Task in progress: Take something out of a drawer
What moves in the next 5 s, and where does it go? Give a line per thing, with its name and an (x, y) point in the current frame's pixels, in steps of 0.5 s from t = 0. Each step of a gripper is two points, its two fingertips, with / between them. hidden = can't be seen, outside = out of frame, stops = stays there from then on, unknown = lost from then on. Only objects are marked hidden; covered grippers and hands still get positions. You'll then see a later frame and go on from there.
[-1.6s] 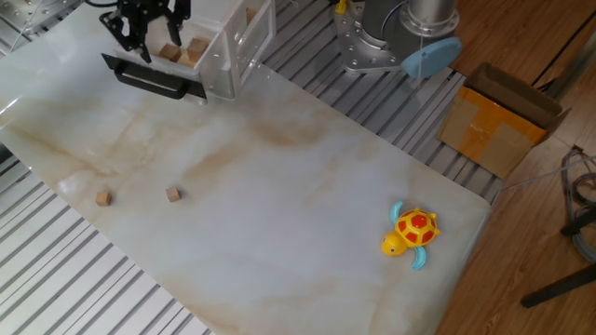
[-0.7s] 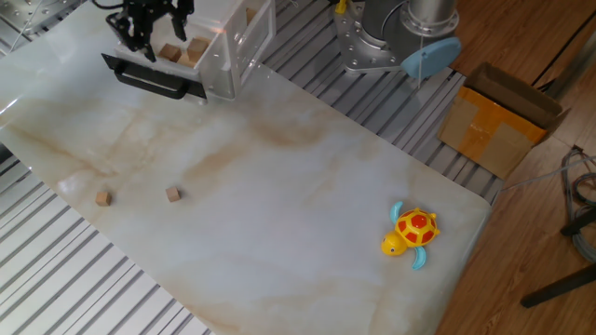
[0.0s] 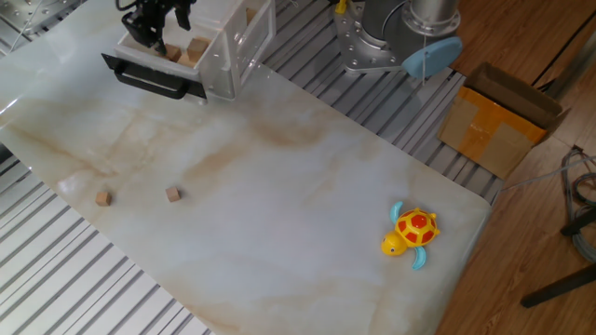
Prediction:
gripper: (187, 28)/(165, 50) (192, 22)/(174, 46) (199, 28)/(183, 50) (197, 29)/(182, 51) (201, 30)/(186, 52) (205, 33)/(189, 54) (207, 34)/(192, 56) (206, 37)/(191, 57) (204, 40)/(191, 56) (198, 46)/(198, 47) (191, 29)/(191, 29)

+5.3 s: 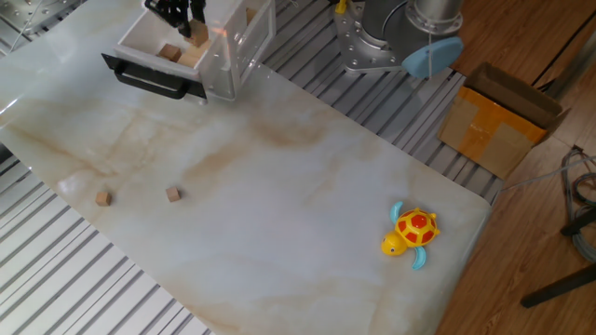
large wooden cube: (196, 33) (193, 47) (191, 86) (189, 99) (190, 116) (190, 131) (190, 144) (197, 155) (198, 154) (197, 161) (200, 168)
gripper: (195, 29)/(195, 30) (193, 42)/(192, 42) (192, 77)/(191, 77) (188, 87)/(187, 87) (191, 113)/(190, 113) (192, 130)/(191, 130) (192, 140)/(191, 140) (197, 148)/(196, 148) (199, 147)/(198, 147) (198, 159)/(197, 159) (200, 162)/(199, 162)

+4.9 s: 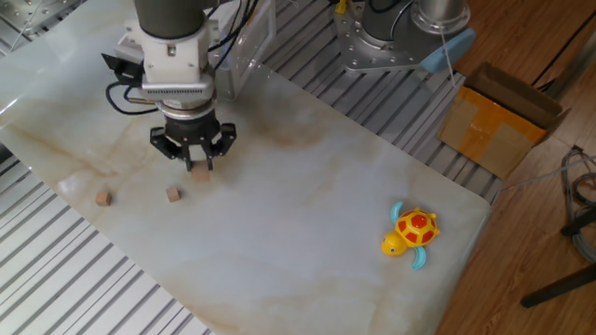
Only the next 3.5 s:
large wooden cube: (200, 171) (200, 157) (199, 166) (200, 175) (200, 180) (201, 182) (204, 186) (209, 192)
gripper: (200, 165)/(200, 165) (200, 148)/(199, 148) (201, 164)/(200, 164) (201, 171)/(200, 171) (212, 175)/(188, 176) (216, 176)/(185, 176) (224, 174)/(181, 176) (225, 174)/(177, 178)

